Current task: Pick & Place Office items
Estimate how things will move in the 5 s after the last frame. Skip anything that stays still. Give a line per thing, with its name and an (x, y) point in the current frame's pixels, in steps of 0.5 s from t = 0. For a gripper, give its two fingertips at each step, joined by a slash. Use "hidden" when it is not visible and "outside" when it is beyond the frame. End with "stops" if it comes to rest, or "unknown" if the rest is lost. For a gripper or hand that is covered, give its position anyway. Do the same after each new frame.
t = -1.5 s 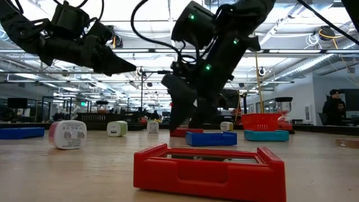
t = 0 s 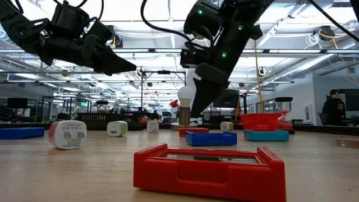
small red plastic case: (194, 132) (194, 132) (193, 132) (193, 126) (204, 96) (250, 80) hidden hidden hidden hidden hidden
robot's right gripper: (194, 117)/(198, 115) (195, 126)/(196, 125) (199, 135)/(199, 134) (196, 132)/(198, 131) (205, 89)/(209, 90) (257, 90)/(264, 88) (262, 110)/(270, 109) (266, 114)/(274, 113) (265, 116)/(273, 115) (263, 118)/(273, 117) (252, 96)/(259, 96)

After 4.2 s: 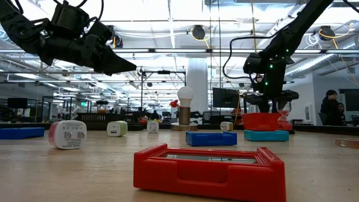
robot's left gripper: (137, 67)/(136, 67) (137, 67)/(136, 67) (137, 67)/(136, 67) (137, 67)/(136, 67) (137, 67)/(136, 67) (137, 65)/(137, 65) (139, 58)/(139, 57) (147, 41)/(146, 40) (133, 52)/(133, 51) (162, 57)/(162, 57) (164, 64)/(164, 64)
robot's right gripper: (265, 118)/(273, 117) (261, 116)/(272, 114) (241, 87)/(244, 87) (228, 74)/(228, 74) (228, 55)/(228, 55) (233, 56)/(233, 56) (238, 67)/(238, 67) (238, 64)/(238, 64) (239, 56)/(238, 57) (240, 56)/(240, 56) (229, 62)/(230, 62)

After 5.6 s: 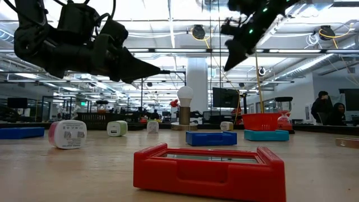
yellow and white USB charger: (227, 126) (227, 126) (227, 126) (228, 126) (230, 126) (231, 126) (233, 127) (233, 127) (238, 118) (265, 88) (297, 56)
robot's right gripper: (225, 72)/(225, 72) (230, 108)/(230, 106) (230, 123)/(226, 119) (232, 126)/(230, 123) (235, 124)/(237, 123) (228, 113)/(233, 113) (230, 127)/(235, 125) (232, 129)/(235, 127) (234, 122)/(237, 121) (253, 84)/(257, 85) (309, 49)/(314, 55)

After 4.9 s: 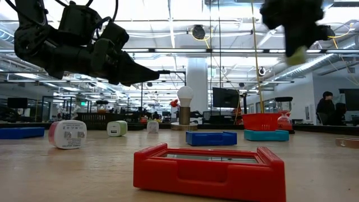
robot's left gripper: (159, 75)/(159, 75) (159, 76)/(158, 76) (159, 76)/(158, 76) (159, 76)/(158, 76) (158, 77)/(158, 76) (159, 77)/(158, 76) (158, 82)/(157, 82) (162, 80)/(162, 80) (161, 85)/(161, 84) stops
robot's right gripper: (292, 55)/(298, 60) outside outside outside outside outside outside (350, 80)/(350, 80) (336, 80)/(335, 80) (305, 69)/(303, 75) (312, 87)/(302, 90)

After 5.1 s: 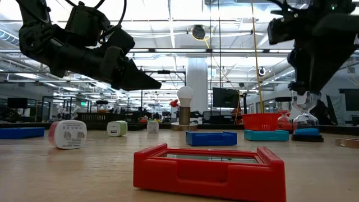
hourglass with blue sand: (306, 111) (300, 111) (295, 111) (294, 111) (294, 112) (293, 103) (244, 79) (183, 94) (159, 104) (160, 107) (158, 110)
robot's left gripper: (161, 85)/(161, 85) (158, 92)/(158, 92) (157, 94)/(157, 94) (157, 94)/(157, 94) (157, 94)/(157, 94) (158, 92)/(158, 92) (134, 72)/(134, 71) (129, 76)/(129, 76) stops
robot's right gripper: (314, 93)/(302, 95) (313, 106)/(306, 106) (309, 102)/(305, 103) (304, 87)/(294, 91) (298, 108)/(287, 109) (289, 103)/(283, 104) (241, 60)/(239, 65) (171, 84)/(172, 88) (155, 100)/(157, 103) (157, 103)/(159, 105) (152, 106)/(154, 107)

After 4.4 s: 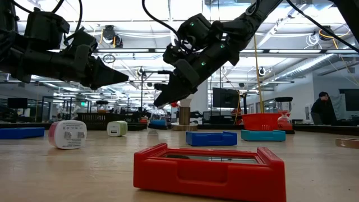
hourglass with blue sand: (160, 106) (158, 109) (156, 113) (156, 113) (156, 113) (156, 113) (156, 113) (156, 113) (156, 113) (131, 85) (114, 77)
robot's left gripper: (129, 77)/(129, 77) (129, 77)/(129, 77) (129, 77)/(129, 77) (128, 81)/(128, 81) (147, 82)/(147, 81) (161, 73)/(161, 72) (149, 77)/(153, 73) (161, 92)/(170, 90) (158, 103)/(163, 104) (142, 70)/(146, 68) (101, 79)/(107, 81)
robot's right gripper: (157, 103)/(158, 105) (152, 107)/(155, 108) (150, 104)/(154, 106) (170, 71)/(172, 74) (214, 78)/(214, 78) (231, 77)/(231, 77) (231, 78)/(231, 78) (232, 80)/(232, 80) stops

